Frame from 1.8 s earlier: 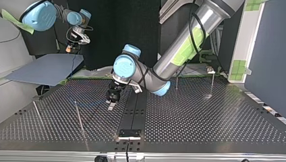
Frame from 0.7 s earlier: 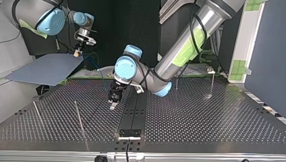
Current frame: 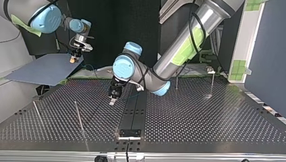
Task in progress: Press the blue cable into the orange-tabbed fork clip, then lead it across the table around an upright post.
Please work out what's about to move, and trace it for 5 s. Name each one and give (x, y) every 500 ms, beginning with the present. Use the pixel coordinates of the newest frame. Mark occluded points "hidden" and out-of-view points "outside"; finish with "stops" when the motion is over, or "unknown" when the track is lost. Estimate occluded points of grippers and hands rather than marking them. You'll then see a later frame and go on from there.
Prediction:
blue cable: (130, 95) (130, 92) (130, 93) (130, 96) (128, 96) (125, 95) (122, 93) (120, 92) (120, 91) (122, 91) (125, 91)
robot's left gripper: (112, 101) (114, 97) (112, 103) (110, 106) (111, 106) (103, 112) (99, 114) (97, 111) (94, 107) (103, 110) (103, 109)

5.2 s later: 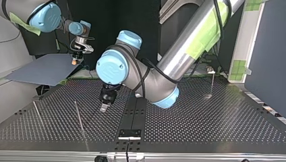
blue cable: (127, 91) (130, 91) (130, 86) (130, 81) (130, 77) (126, 75) (119, 73) (110, 70) (107, 68) stops
robot's left gripper: (104, 107) (111, 101) (114, 100) (119, 100) (117, 97) (111, 98) (115, 99) (117, 98) stops
robot's right gripper: (76, 63) (75, 64) (76, 70) (74, 80) (69, 89) (59, 98) (46, 104) (35, 112) (29, 103) (20, 95) (27, 90)

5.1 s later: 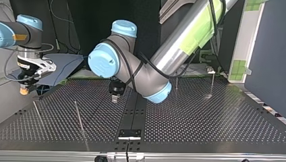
blue cable: (107, 66) (110, 63) (112, 61) (112, 60) (113, 59) (114, 71) (114, 79) (112, 80) (112, 80) (115, 78) (116, 78)
robot's left gripper: (117, 98) (121, 97) (117, 93) (115, 89) (117, 78) (116, 69) (109, 68) (99, 72) (90, 78) (89, 91) (90, 90)
robot's right gripper: (28, 89) (35, 89) (42, 94) (44, 96) (43, 97) (43, 97) (42, 98) (43, 97) (43, 95) (51, 92) (55, 90)

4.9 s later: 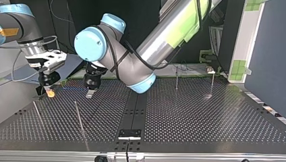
blue cable: (116, 78) (117, 76) (118, 73) (118, 66) (116, 61) (115, 52) (115, 56) (116, 60) (116, 64) (117, 66) (117, 69)
robot's left gripper: (88, 92) (93, 84) (94, 90) (85, 92) (79, 84) (74, 74) (74, 81) (76, 83) (82, 91) (90, 95) (88, 99)

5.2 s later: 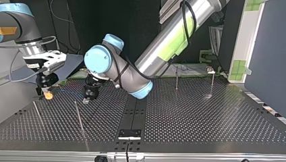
blue cable: (117, 70) (116, 74) (114, 79) (115, 82) (115, 85) (117, 86) (116, 91) (115, 98) (115, 101) (115, 105) (117, 107)
robot's left gripper: (86, 103) (88, 109) (87, 111) (86, 117) (93, 123) (99, 116) (104, 115) (107, 115) (107, 106) (112, 109) (115, 111)
robot's right gripper: (52, 92) (48, 97) (40, 106) (41, 114) (43, 114) (48, 109) (49, 102) (63, 92) (64, 89) (69, 83) (70, 79)

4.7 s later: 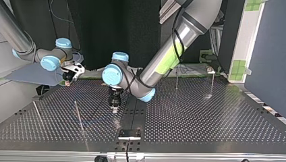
blue cable: (116, 107) (117, 107) (117, 107) (117, 107) (117, 107) (118, 107) (119, 108) stops
robot's left gripper: (114, 110) (115, 111) (115, 111) (116, 110) (117, 110) (117, 109) (117, 102) (109, 94) (104, 94) (93, 97) (83, 96)
robot's right gripper: (69, 82) (71, 78) (74, 76) (75, 72) (79, 70) (81, 68) (82, 67) (82, 67) stops

